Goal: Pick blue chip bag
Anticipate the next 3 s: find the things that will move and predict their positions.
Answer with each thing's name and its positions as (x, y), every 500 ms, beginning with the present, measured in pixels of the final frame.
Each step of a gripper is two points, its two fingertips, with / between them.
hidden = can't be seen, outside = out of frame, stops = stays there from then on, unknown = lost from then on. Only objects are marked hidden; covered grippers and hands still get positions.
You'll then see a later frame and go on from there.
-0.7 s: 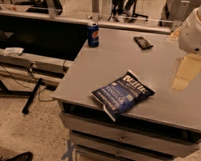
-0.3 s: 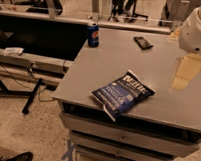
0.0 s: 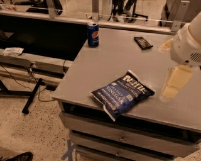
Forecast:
blue chip bag: (122, 95) (122, 95) (122, 95) (123, 94) (123, 92) (123, 80) (123, 69)
robot gripper: (159, 50)/(164, 99) (146, 61)/(150, 108) (136, 68)/(138, 110) (128, 74)/(129, 107) (125, 82)/(124, 99) (127, 71)/(125, 84) (129, 59)/(127, 69)

